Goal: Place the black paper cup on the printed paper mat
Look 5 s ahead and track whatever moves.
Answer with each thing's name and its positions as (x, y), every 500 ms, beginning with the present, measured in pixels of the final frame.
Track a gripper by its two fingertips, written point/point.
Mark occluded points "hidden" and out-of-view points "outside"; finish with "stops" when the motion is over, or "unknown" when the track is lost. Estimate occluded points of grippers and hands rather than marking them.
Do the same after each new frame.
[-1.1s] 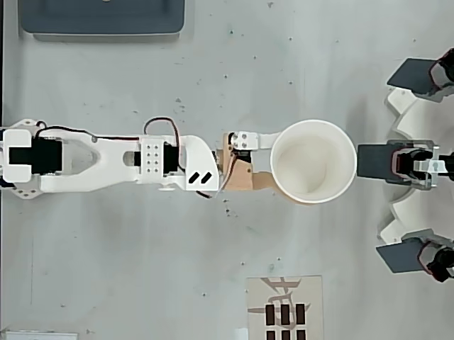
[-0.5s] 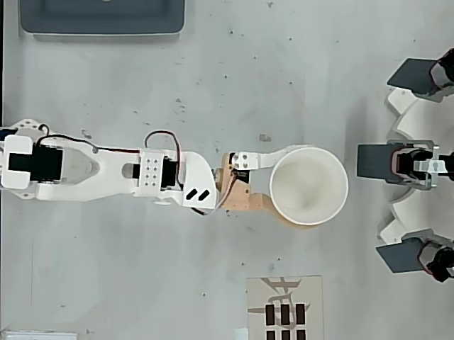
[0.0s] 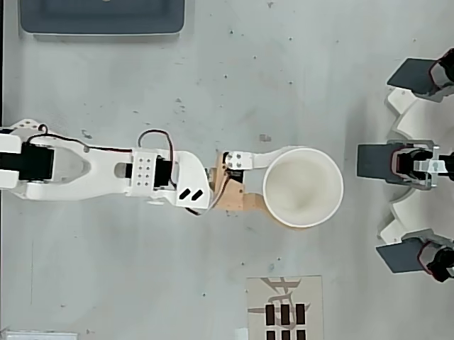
black paper cup with white interior: (301, 187) (271, 185) (240, 183) (224, 187) (221, 217) (234, 256) (253, 289) (272, 323) (284, 333) (292, 335) (292, 333)
gripper: (302, 193)/(303, 184) (275, 191)/(276, 183) (244, 188)/(244, 181) (227, 186)/(228, 180) (222, 218)/(224, 212) (230, 266)/(232, 260) (249, 308)/(252, 303) (271, 335)/(274, 330) outside outside outside

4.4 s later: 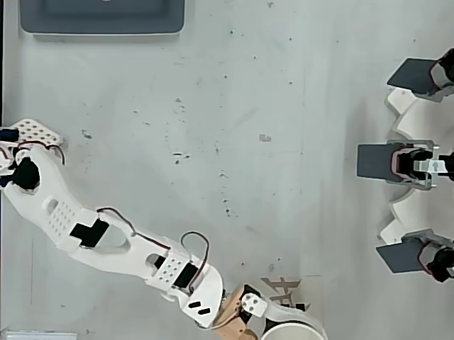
gripper: outside outside outside/(303, 337) outside/(302, 321) outside/(284, 305) (217, 326)/(256, 274) (222, 263)/(237, 222) (230, 186)/(232, 162) (247, 162)/(246, 140) (288, 161)/(288, 138) (315, 161)/(315, 143)

